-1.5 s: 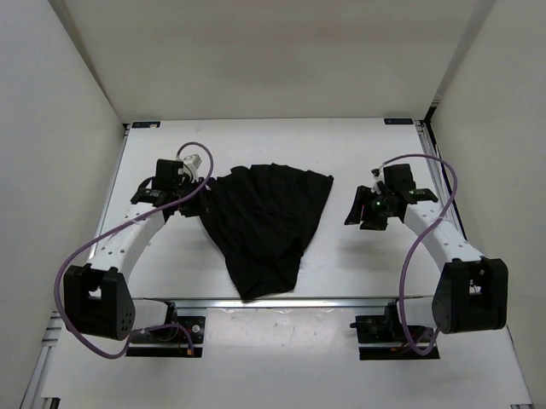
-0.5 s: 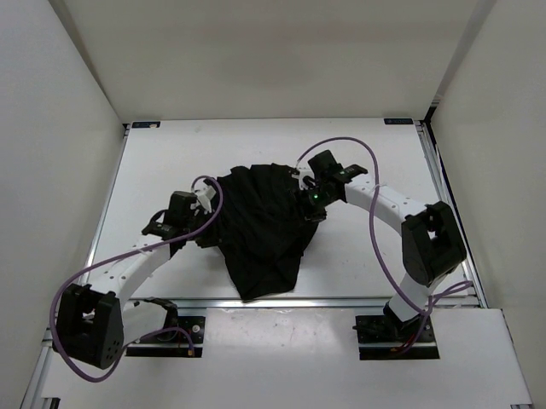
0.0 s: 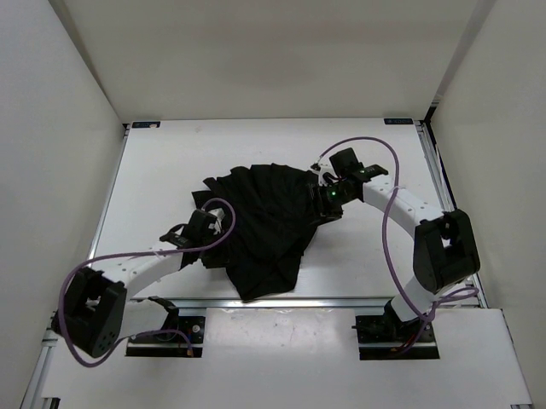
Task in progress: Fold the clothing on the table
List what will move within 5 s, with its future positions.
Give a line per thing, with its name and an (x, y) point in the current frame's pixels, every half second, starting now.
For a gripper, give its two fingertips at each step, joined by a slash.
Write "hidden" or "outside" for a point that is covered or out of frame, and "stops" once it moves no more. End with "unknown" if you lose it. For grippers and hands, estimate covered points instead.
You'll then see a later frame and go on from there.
black pleated skirt: (263, 220) (258, 209) (254, 199) (253, 198) (253, 198) (261, 188) (288, 179) (277, 220) stops
robot's left gripper: (228, 264)/(237, 263) (280, 188)/(280, 188) (249, 189)/(249, 189) (213, 240)/(225, 236) (227, 267)/(237, 261) (272, 227)/(272, 227) (240, 187)/(245, 185) (217, 256)/(225, 250) (218, 257)/(227, 250) (224, 270)/(229, 267) (228, 269)/(228, 269)
robot's right gripper: (303, 225)/(314, 224) (324, 215)/(333, 217) (336, 218)/(346, 220) (323, 213)/(333, 214) (319, 211)/(329, 212) (326, 213)/(335, 214) (353, 215)/(363, 218) (334, 211)/(343, 212) (299, 212)/(308, 211) (308, 220)/(318, 221) (305, 228)/(312, 234)

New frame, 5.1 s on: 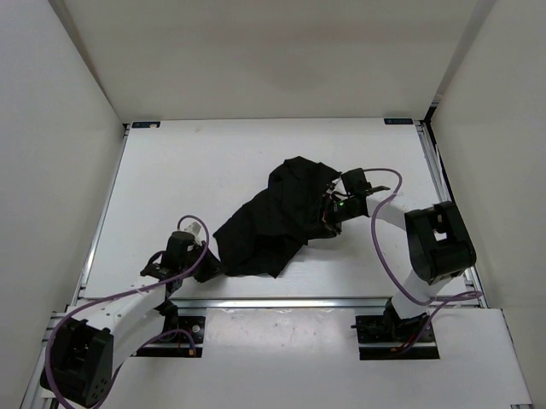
black pleated skirt: (277, 220) (282, 213) (285, 210) (285, 210) (285, 210) (285, 210) (290, 202) (303, 181) (299, 186) (290, 178) (289, 140)
robot's left gripper: (227, 269)/(227, 269) (219, 245)/(219, 245) (224, 242)/(224, 242) (228, 247)/(228, 247) (228, 247)/(228, 247) (227, 246)/(227, 246) (229, 210)/(229, 210) (229, 127)/(229, 127) (224, 148)/(224, 148) (239, 113)/(239, 113) (231, 192)/(235, 190)
robot's right gripper: (301, 232)/(307, 237) (328, 205)/(328, 205) (355, 214)/(362, 216) (318, 219)/(326, 225) (321, 198)/(328, 202) (312, 209)/(319, 213) (325, 179)/(325, 179) (367, 130)/(367, 130) (390, 141)/(390, 141) (370, 112)/(370, 112) (364, 190)/(368, 191)

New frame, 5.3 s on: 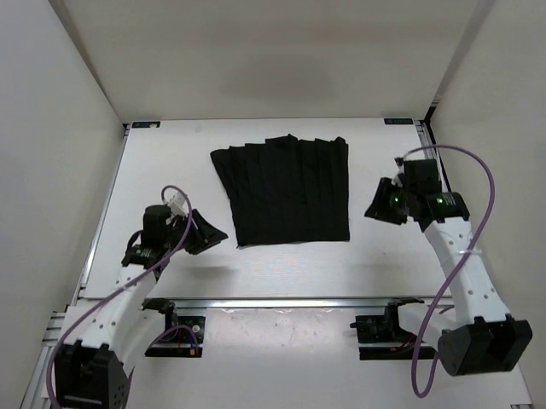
black pleated skirt: (288, 190) (288, 190) (288, 190) (290, 192) (291, 194) (290, 196) (289, 198) (290, 200) (298, 204) (298, 200) (298, 183)
robot's left gripper: (220, 240)/(227, 235) (225, 223)/(233, 220) (221, 231)/(229, 227) (218, 239)/(226, 234) (231, 237)/(239, 231) (257, 237)/(260, 235) (238, 221)/(238, 221) (227, 238)/(239, 231) (229, 247)/(246, 240) (256, 247)/(256, 247) (242, 193)/(242, 193)
robot's right gripper: (366, 214)/(375, 217) (348, 205)/(357, 207) (346, 227)/(353, 230) (331, 224)/(331, 224) (347, 221)/(347, 221) (344, 219)/(344, 219) (353, 229)/(353, 229) (355, 224)/(355, 224) (361, 242)/(361, 242) (358, 241)/(358, 241) (361, 203)/(361, 203)

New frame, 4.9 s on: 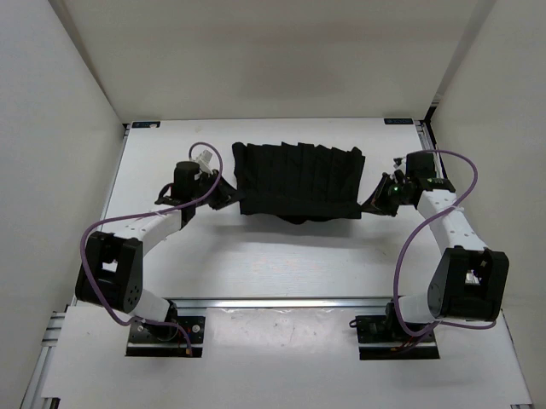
black pleated skirt: (299, 181) (292, 193) (284, 204) (280, 204) (284, 194) (287, 185) (286, 200) (285, 219) (284, 228) (284, 228) (297, 230)
robot's left gripper: (243, 196)/(243, 196) (233, 236)/(233, 236) (227, 235)/(227, 235) (224, 206)/(224, 206) (219, 166)/(223, 157) (242, 175)/(242, 175) (252, 202)/(252, 202) (244, 238)/(244, 238) (215, 199)/(216, 199) (196, 232)/(196, 232) (226, 227)/(227, 227)
robot's right gripper: (361, 209)/(361, 209) (355, 223)/(355, 223) (354, 224)/(354, 224) (337, 188)/(337, 188) (346, 160)/(351, 164) (340, 154)/(340, 154) (315, 197)/(315, 197) (326, 250)/(326, 250) (348, 229)/(364, 236) (343, 242)/(357, 251) (336, 246)/(336, 246)

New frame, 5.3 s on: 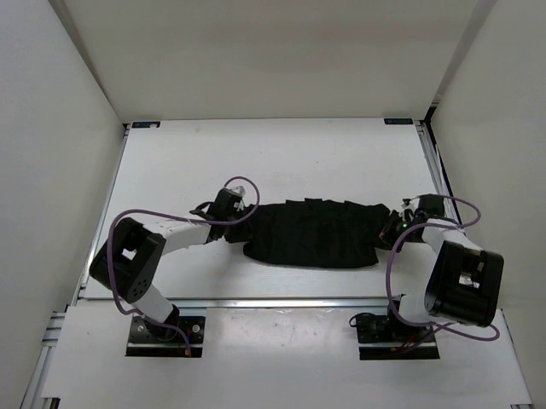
black pleated skirt: (315, 233) (302, 218) (291, 223) (284, 223) (281, 220) (276, 226) (272, 233) (269, 238) (269, 241) (271, 240) (274, 239)
robot's left gripper: (252, 239)/(252, 239) (265, 244)/(265, 244) (262, 242)/(262, 242) (254, 236)/(254, 235) (243, 199)/(243, 199) (265, 239)/(265, 239) (259, 259)/(259, 259) (246, 207)/(246, 207) (235, 221)/(235, 221) (229, 229)/(229, 228) (199, 225)/(213, 219)
robot's right gripper: (365, 241)/(365, 241) (316, 204)/(316, 204) (272, 212)/(272, 212) (263, 217)/(269, 222) (296, 200)/(296, 200) (305, 201)/(305, 201) (291, 241)/(291, 241) (293, 224)/(293, 224) (277, 272)/(277, 272) (288, 261)/(288, 261) (344, 214)/(355, 218)

